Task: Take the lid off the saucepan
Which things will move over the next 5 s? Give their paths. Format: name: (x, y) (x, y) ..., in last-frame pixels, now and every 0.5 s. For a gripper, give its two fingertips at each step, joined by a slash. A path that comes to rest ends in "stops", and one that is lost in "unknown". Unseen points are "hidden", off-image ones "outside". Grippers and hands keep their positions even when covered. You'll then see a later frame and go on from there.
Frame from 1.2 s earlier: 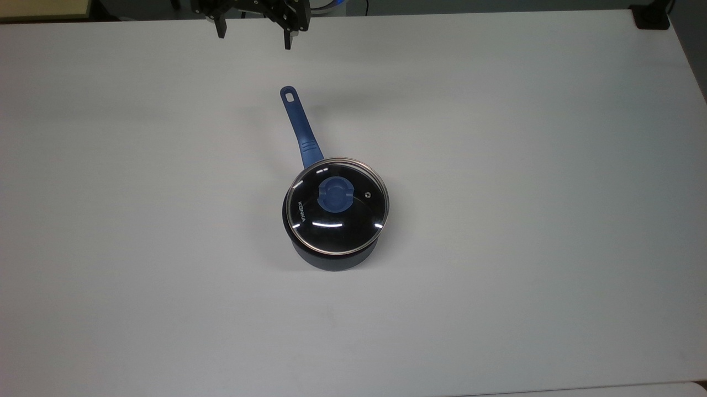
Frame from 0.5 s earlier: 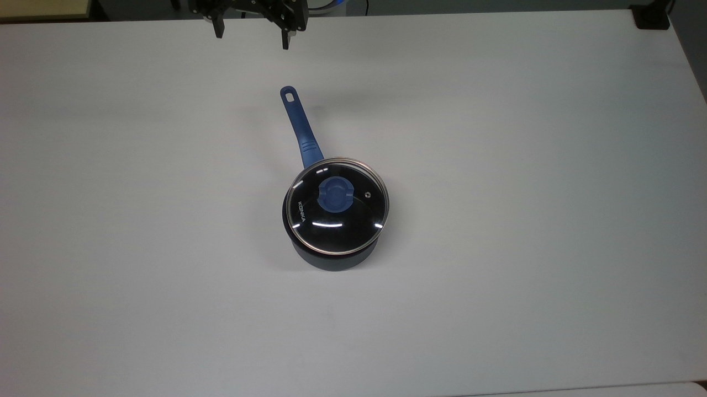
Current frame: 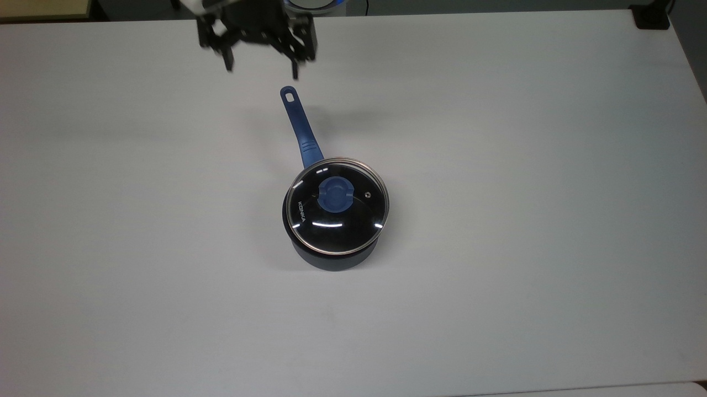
glass lid with blue knob: (337, 205) (337, 205) (337, 205) (338, 205) (334, 204) (294, 181) (252, 154) (224, 135) (249, 142) stops
black two-finger gripper: (230, 71)/(296, 79) (269, 135)/(333, 142) (305, 195)/(365, 200) (312, 198)/(359, 201) (311, 196)/(352, 198) (270, 177)/(312, 178) (227, 152)/(268, 152) (201, 132)/(239, 131) (228, 140)/(265, 137) (210, 136)/(257, 133) (202, 109)/(264, 109)

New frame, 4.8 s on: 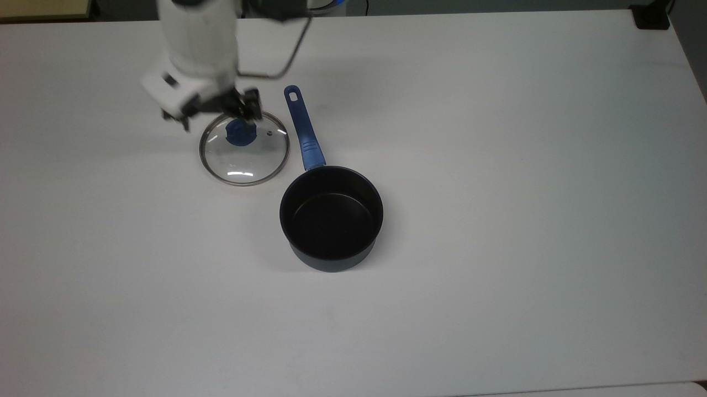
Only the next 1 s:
black two-finger gripper: (187, 130)/(246, 126) (219, 85)/(285, 90) (246, 50)/(313, 60)

